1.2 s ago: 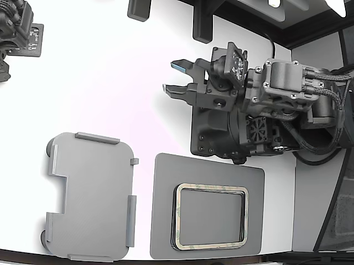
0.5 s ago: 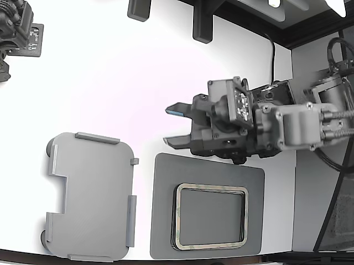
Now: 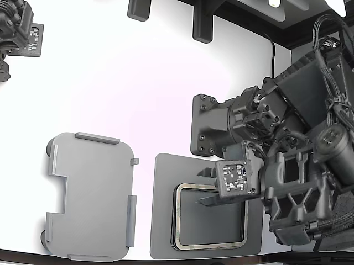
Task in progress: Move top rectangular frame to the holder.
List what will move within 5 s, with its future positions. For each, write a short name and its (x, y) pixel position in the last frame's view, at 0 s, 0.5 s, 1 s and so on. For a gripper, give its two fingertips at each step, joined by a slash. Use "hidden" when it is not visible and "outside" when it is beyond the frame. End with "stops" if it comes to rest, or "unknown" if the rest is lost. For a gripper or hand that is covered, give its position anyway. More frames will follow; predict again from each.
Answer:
beige patterned rectangular frame: (212, 216) (212, 216) (212, 216) (212, 216) (212, 216) (212, 216) (212, 216) (211, 218) (207, 227) (175, 224) (103, 203)
right gripper: (197, 174)/(196, 202) (199, 176)/(198, 200) (200, 177)/(199, 198) (201, 179)/(200, 196) (201, 180)/(200, 194) (201, 181)/(200, 191) (200, 183)/(200, 190) (200, 185)/(200, 189) (201, 188)/(200, 192) (182, 185)/(181, 189) (132, 173)/(132, 177)

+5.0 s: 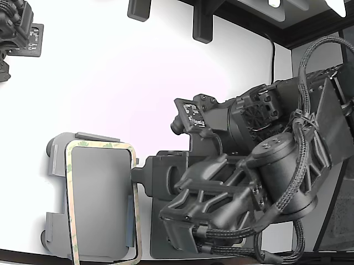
beige patterned rectangular frame: (103, 203) (97, 201) (93, 199) stops
right gripper: (132, 173)/(132, 177) (127, 173)/(127, 177) (123, 173)/(123, 177) (124, 173)/(124, 177) (125, 174)/(125, 178) (125, 172)/(125, 176) (123, 163)/(122, 163) (121, 154)/(118, 149) (132, 131)/(127, 132) (150, 100)/(145, 112) (168, 68)/(162, 93)

